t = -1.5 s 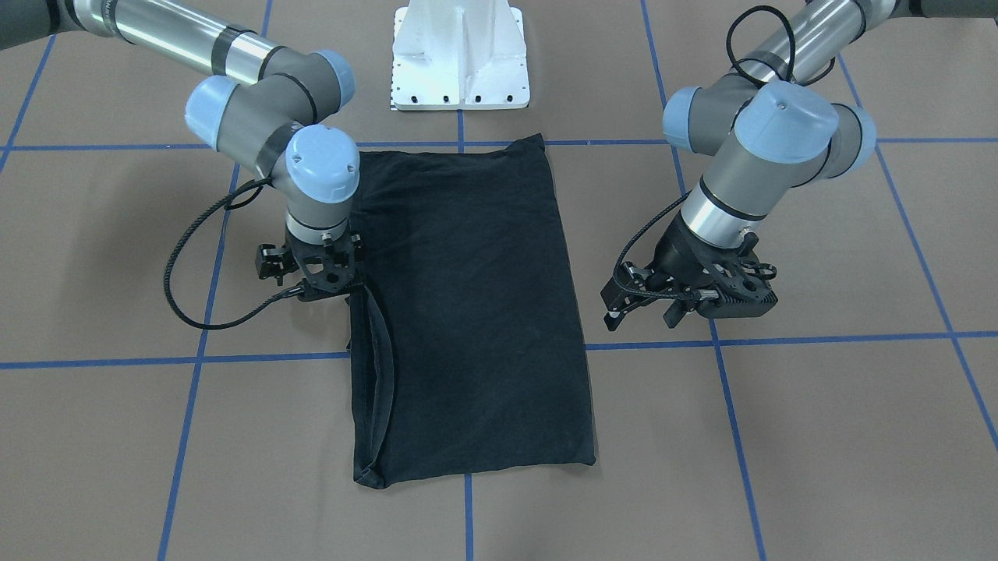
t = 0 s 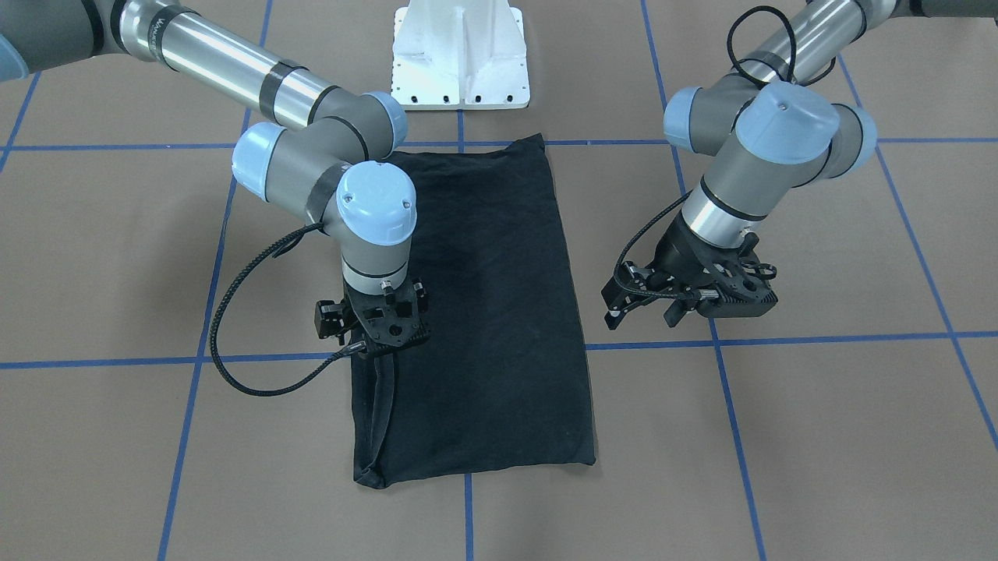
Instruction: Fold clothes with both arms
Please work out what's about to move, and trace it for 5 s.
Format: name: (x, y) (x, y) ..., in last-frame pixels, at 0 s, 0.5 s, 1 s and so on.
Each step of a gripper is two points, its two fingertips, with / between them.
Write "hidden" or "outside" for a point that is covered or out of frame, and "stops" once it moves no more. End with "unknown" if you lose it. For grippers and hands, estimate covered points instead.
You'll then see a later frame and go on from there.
robot's left gripper: (665, 324)/(611, 325) (667, 324)/(613, 326) (667, 324)/(612, 325) (663, 319)/(608, 320) (661, 317)/(607, 316) (661, 297)/(608, 293) (613, 245)/(570, 240) (578, 187)/(541, 186) (552, 155)/(516, 156) stops
robot's right gripper: (399, 323)/(343, 339) (393, 332)/(337, 347) (382, 338)/(325, 354) (351, 351)/(293, 369) (335, 355)/(275, 375) (363, 300)/(301, 316) (367, 246)/(307, 258) (367, 223)/(316, 237) (371, 214)/(321, 228) stops

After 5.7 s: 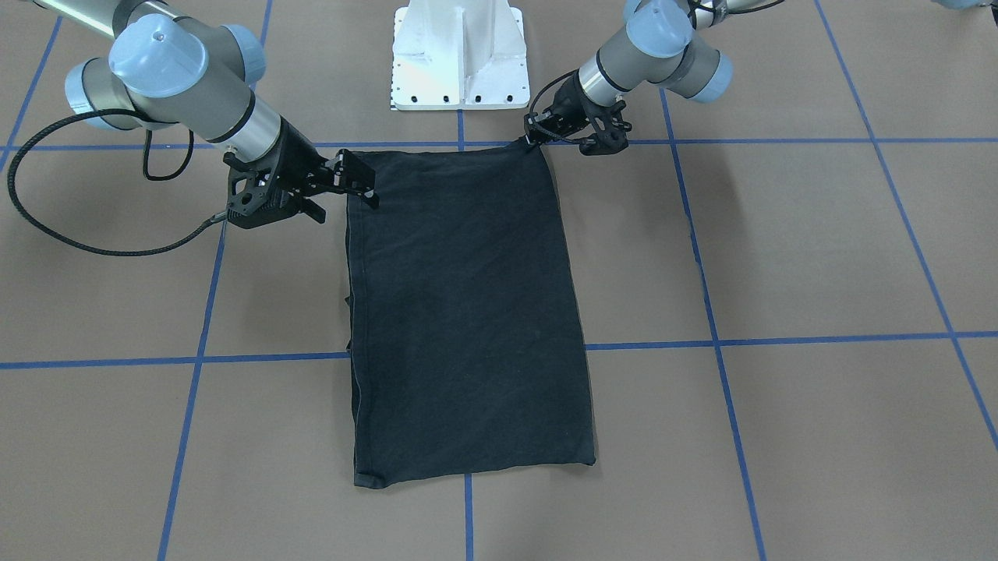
robot's right gripper: (376, 205)/(327, 218) (409, 176)/(364, 181) (415, 165)/(370, 162) (409, 162)/(364, 156) (403, 165)/(358, 159) (399, 165)/(354, 158) stops

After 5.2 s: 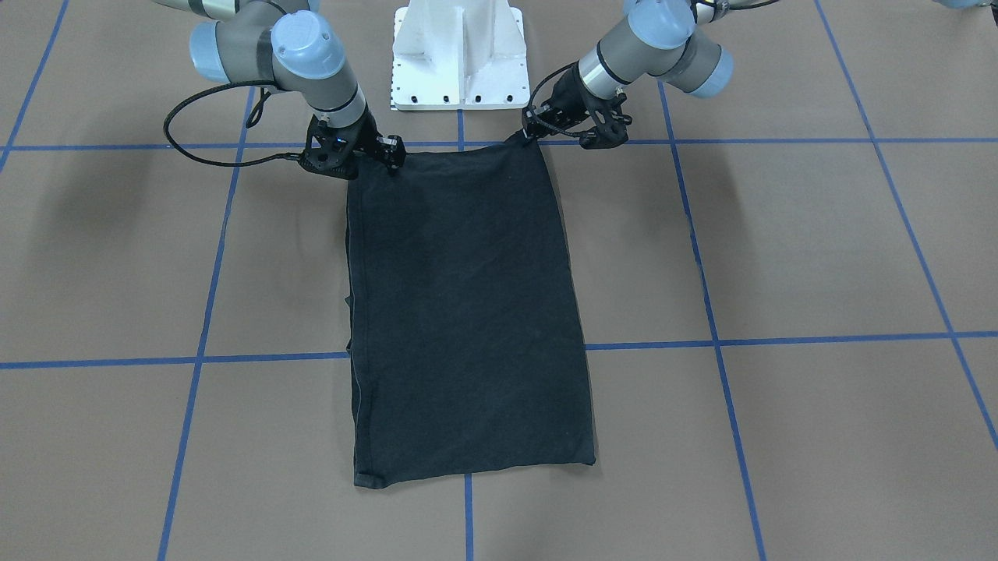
robot's right gripper: (394, 171)/(354, 163) (393, 170)/(357, 163) (394, 171)/(352, 163) (394, 171)/(349, 162) (393, 171)/(348, 162) (393, 171)/(348, 161) (389, 172)/(352, 164) (388, 171)/(358, 164) (387, 171)/(362, 165) (380, 169)/(378, 168) (383, 168)/(381, 167)

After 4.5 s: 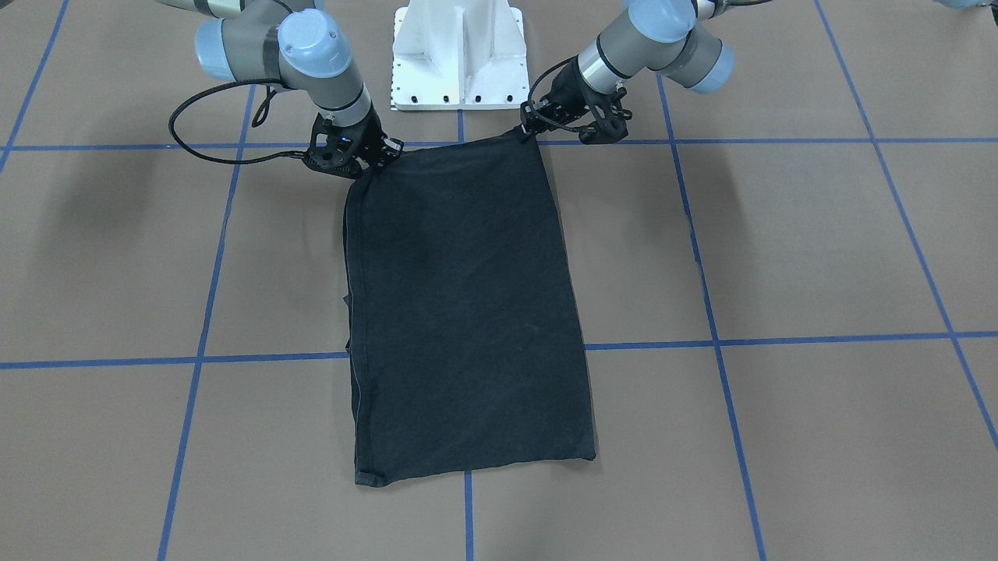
black shirt: (463, 313) (464, 310) (464, 303) (464, 284) (463, 279) (464, 296) (464, 314) (465, 327) (466, 331) (466, 336) (466, 341)
robot's left gripper: (519, 140)/(518, 140) (518, 138)/(517, 138) (517, 123)/(516, 123) (519, 111)/(518, 111) (520, 94)/(519, 94) (528, 129)/(527, 129) (532, 219)/(531, 219) (554, 270)/(553, 270) (561, 308)/(560, 309) (581, 330)/(581, 331) (573, 337)/(572, 337)
robot's right gripper: (379, 169)/(378, 168) (382, 168)/(381, 168) (389, 146)/(388, 146) (383, 123)/(382, 123) (380, 126)/(378, 126) (367, 159)/(365, 158) (377, 199)/(376, 199) (372, 259)/(370, 259) (376, 310)/(374, 309) (365, 341)/(363, 340) (376, 351)/(375, 350)

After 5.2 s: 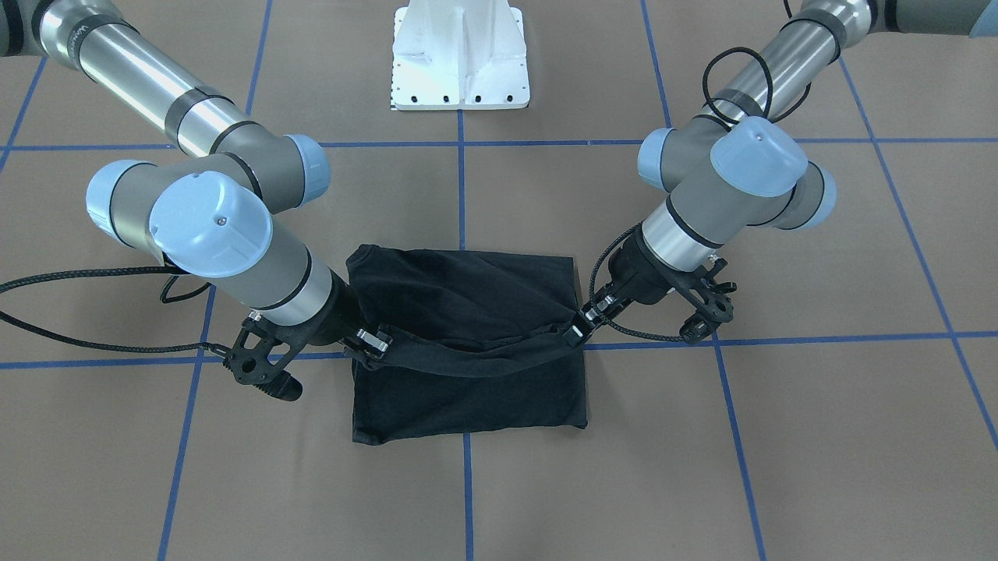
robot's left gripper: (570, 341)/(569, 341) (568, 373)/(567, 374) (581, 391)/(580, 392) (572, 394)/(571, 395) (570, 394)/(566, 398) (597, 385)/(571, 418) (617, 384)/(590, 422) (638, 379)/(607, 417) (650, 377)/(616, 414) stops
robot's right gripper: (379, 353)/(377, 352) (375, 360)/(374, 359) (366, 369)/(364, 368) (363, 373)/(361, 372) (372, 381)/(355, 370) (364, 404)/(316, 370) (412, 362)/(358, 338) (432, 331)/(371, 334) (404, 319)/(343, 339) (397, 302)/(343, 320) (390, 300)/(354, 312)

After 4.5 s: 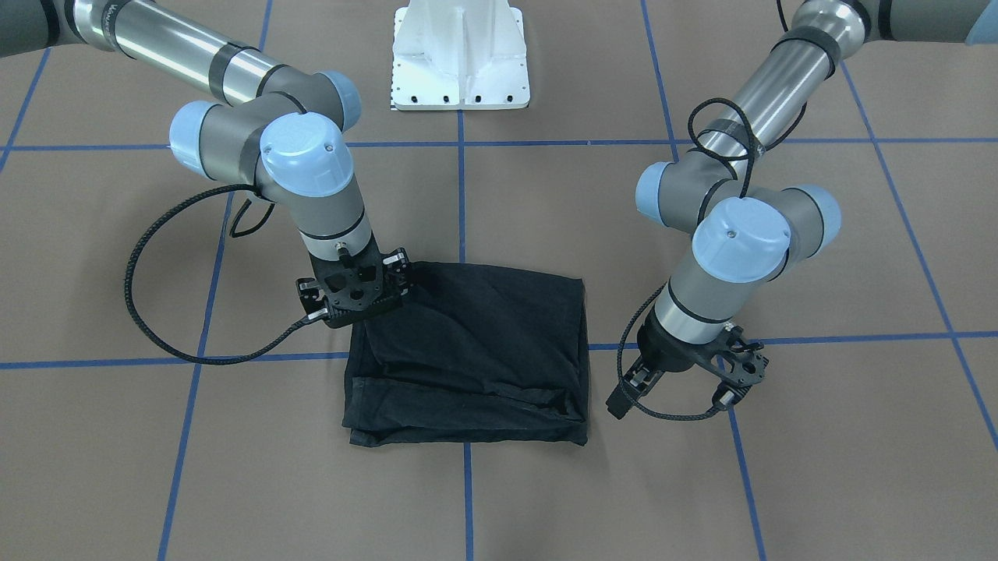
robot's left gripper: (649, 376)/(615, 412) (648, 374)/(614, 411) (646, 372)/(611, 408) (643, 369)/(608, 405) (643, 368)/(607, 405) (643, 368)/(608, 404) (648, 367)/(611, 402) (693, 341)/(645, 361) (815, 328)/(758, 333) (962, 314)/(894, 307) outside/(986, 287)
robot's right gripper: (397, 303)/(342, 322) (392, 299)/(353, 312) (370, 310)/(370, 310) (357, 326)/(357, 326) (343, 334)/(342, 334) (346, 336)/(320, 342) (372, 334)/(308, 349) (324, 331)/(249, 342) (228, 323)/(145, 332) (82, 324)/outside outside

